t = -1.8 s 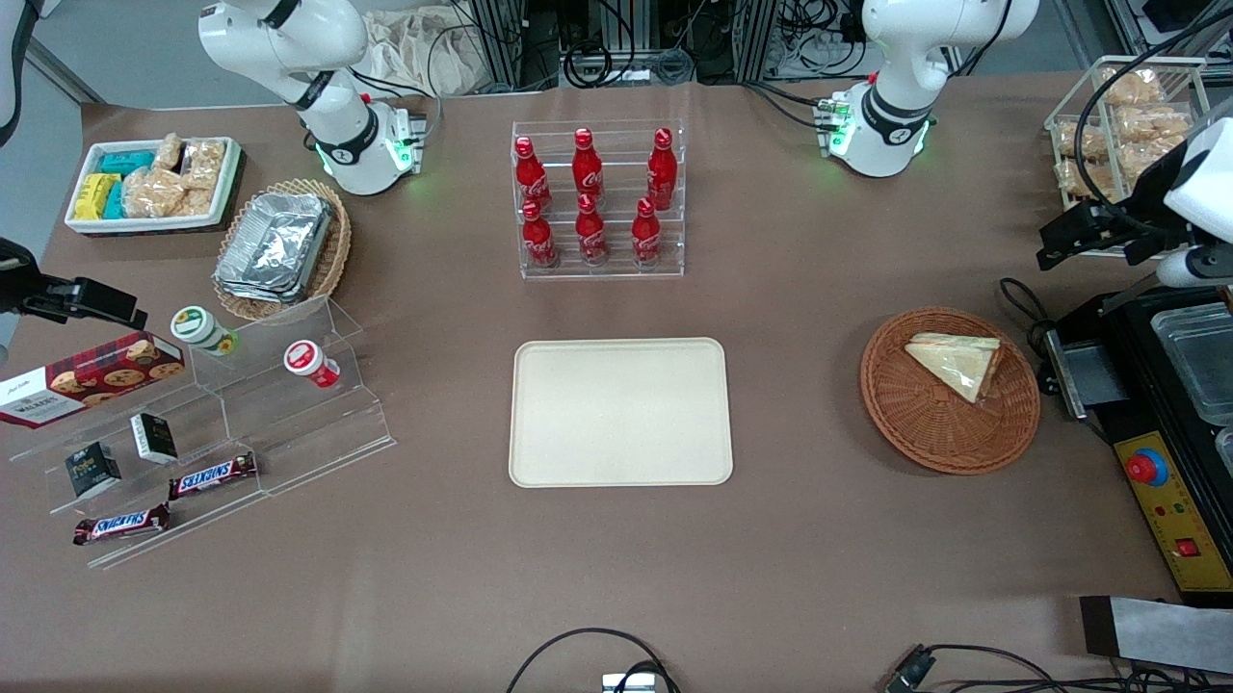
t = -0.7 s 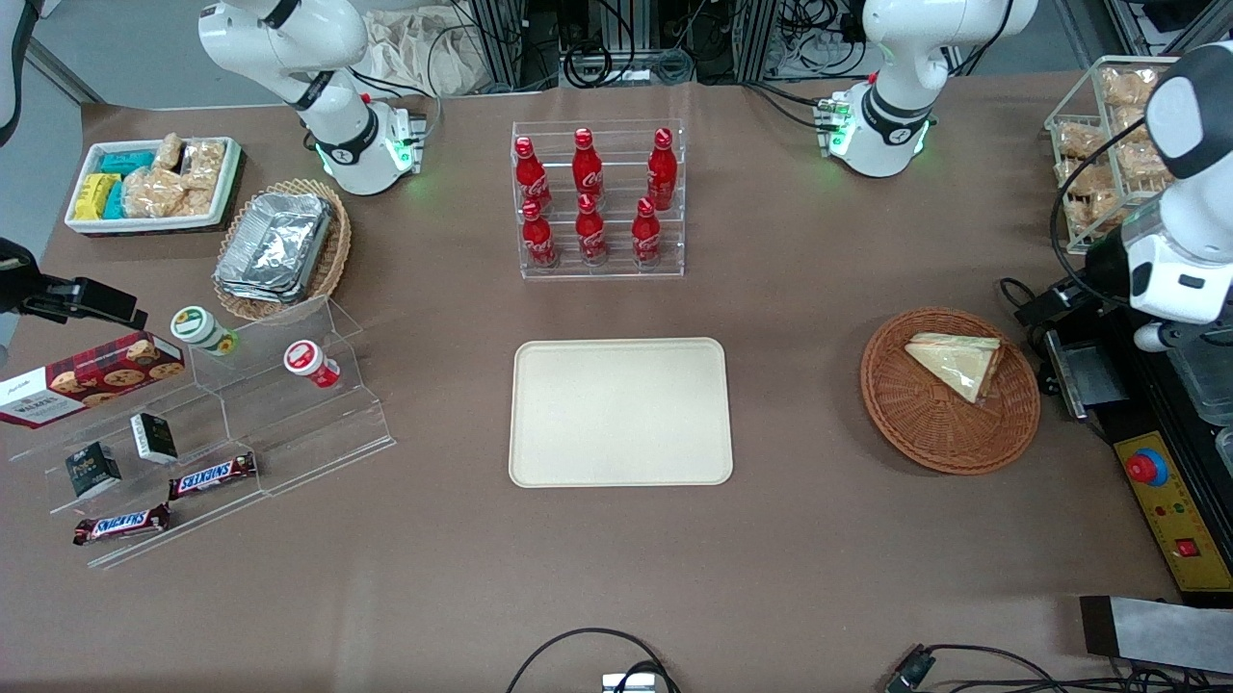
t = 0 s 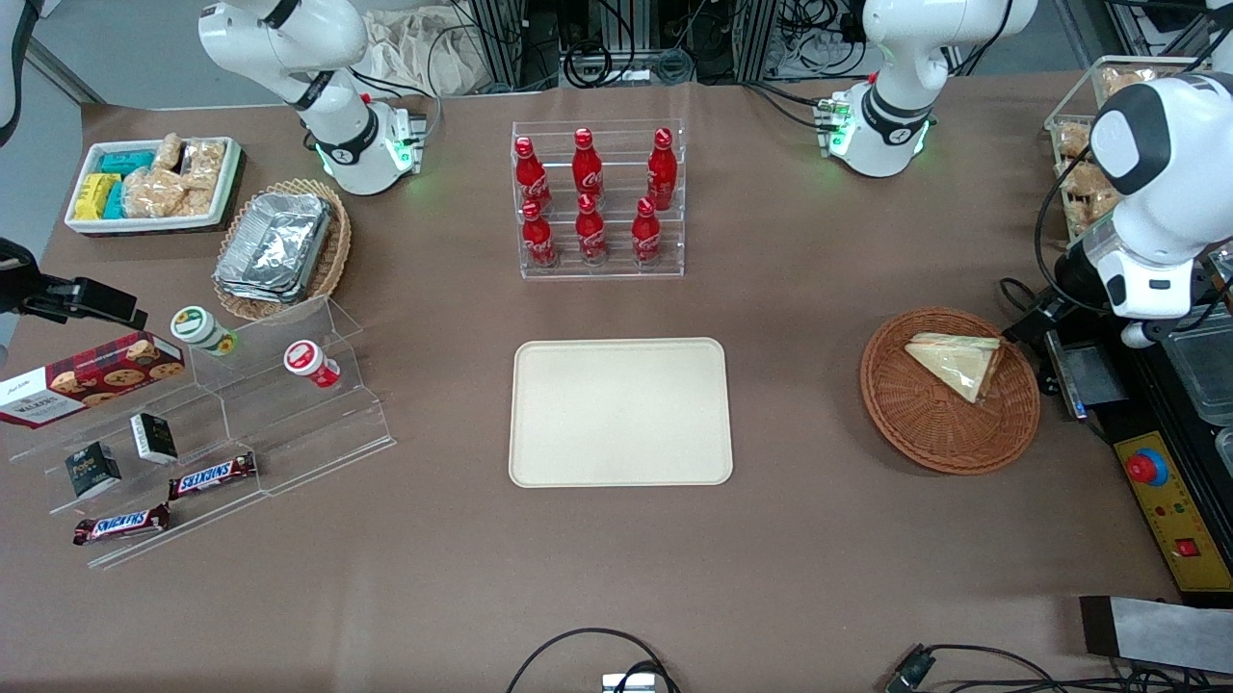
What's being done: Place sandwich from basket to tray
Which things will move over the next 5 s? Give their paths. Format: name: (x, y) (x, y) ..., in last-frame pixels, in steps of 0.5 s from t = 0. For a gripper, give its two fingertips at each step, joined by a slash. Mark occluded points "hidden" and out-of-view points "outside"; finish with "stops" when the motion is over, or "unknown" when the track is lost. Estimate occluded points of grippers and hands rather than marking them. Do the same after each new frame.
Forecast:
wrapped triangular sandwich: (958, 362) (958, 362) (958, 362) (958, 362) (958, 362) (957, 363) (956, 365) (961, 360) (973, 343) (937, 331) (881, 325)
gripper: (1009, 336)/(1043, 299) (1003, 356)/(1030, 318) (990, 369)/(1015, 332) (984, 374)/(1008, 337) (973, 377)/(996, 340) (961, 376)/(982, 343) (960, 369)/(969, 357) (972, 364)/(977, 359) (988, 341)/(996, 338) (944, 324)/(954, 323) (892, 309)/(902, 310)

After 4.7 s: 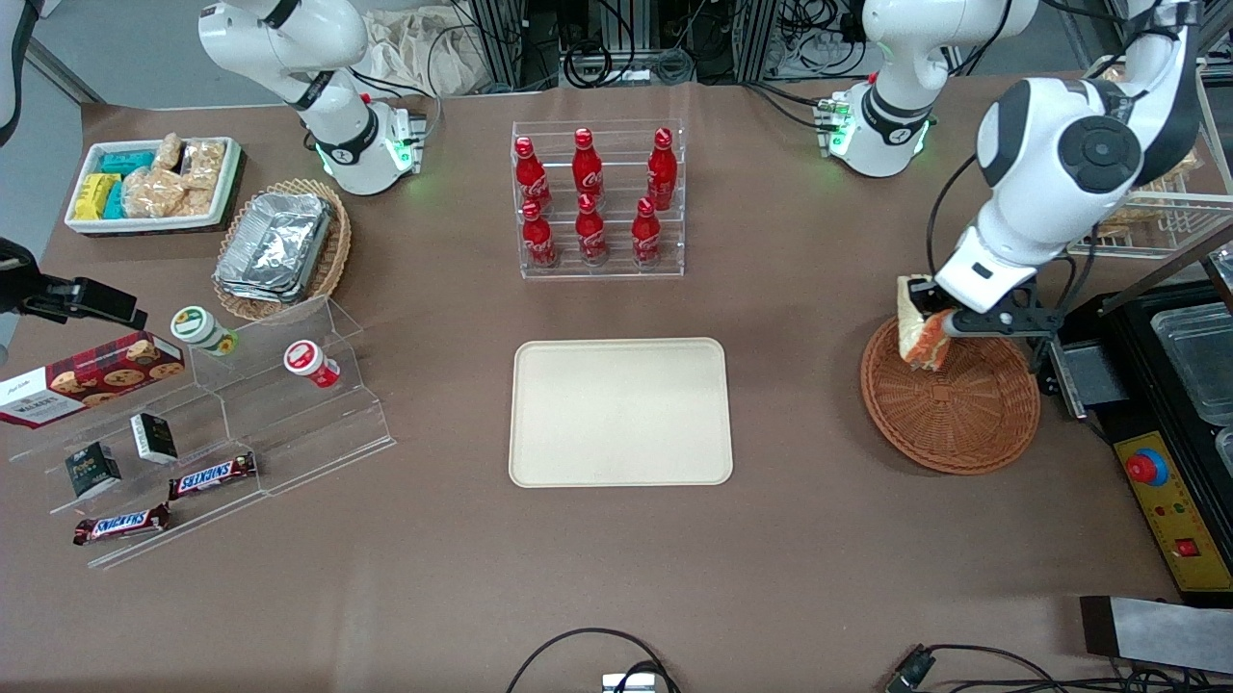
wrapped triangular sandwich: (921, 327) (862, 323) (811, 331) (766, 347) (724, 366) (698, 385) (684, 395) (681, 397) (682, 397) hidden hidden
gripper: (928, 318)/(939, 318) (868, 306)/(878, 307) (815, 310)/(826, 311) (768, 324)/(777, 324) (724, 344)/(733, 344) (697, 367)/(707, 367) (681, 382)/(690, 381) (680, 387)/(688, 387) (677, 389)/(693, 389) (662, 398)/(707, 395) (670, 412)/(724, 406)

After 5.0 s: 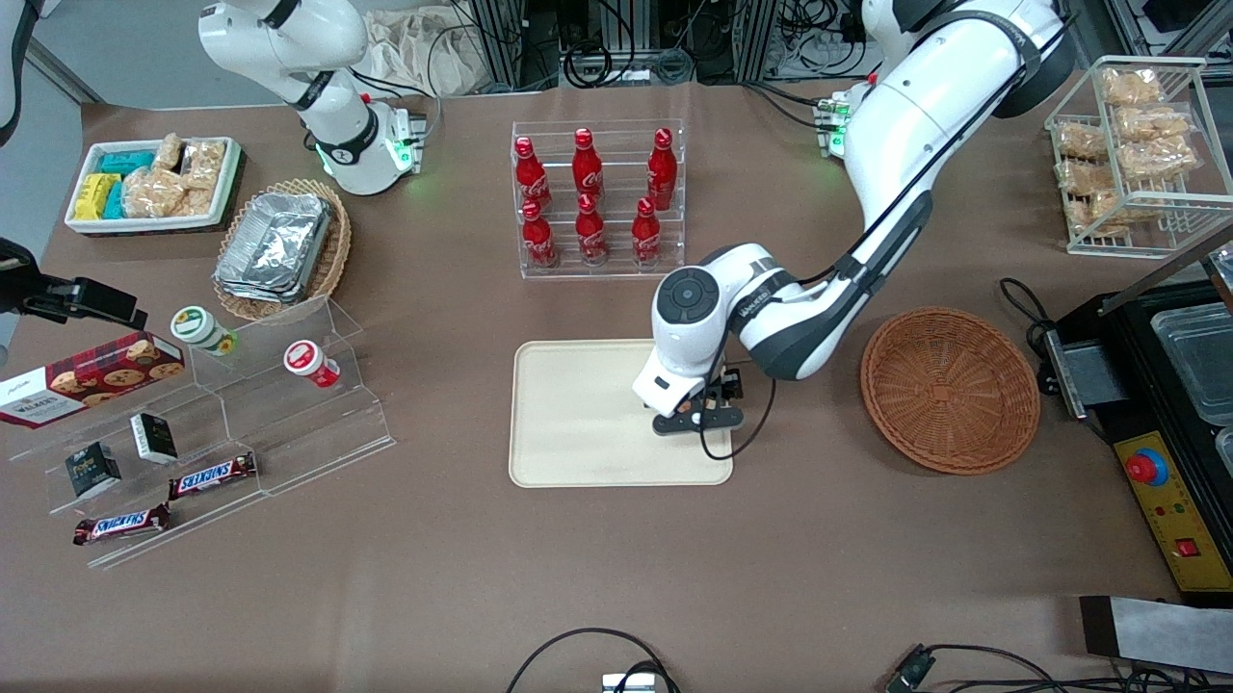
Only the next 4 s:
gripper: (667, 409)/(720, 404) (734, 435)/(792, 417) (793, 438)/(854, 413) (859, 433)/(923, 408) (875, 427)/(941, 404) (959, 407)/(1031, 389) (1036, 366)/(1114, 354) (1088, 295)/(1173, 287) (1091, 250)/(1179, 243)

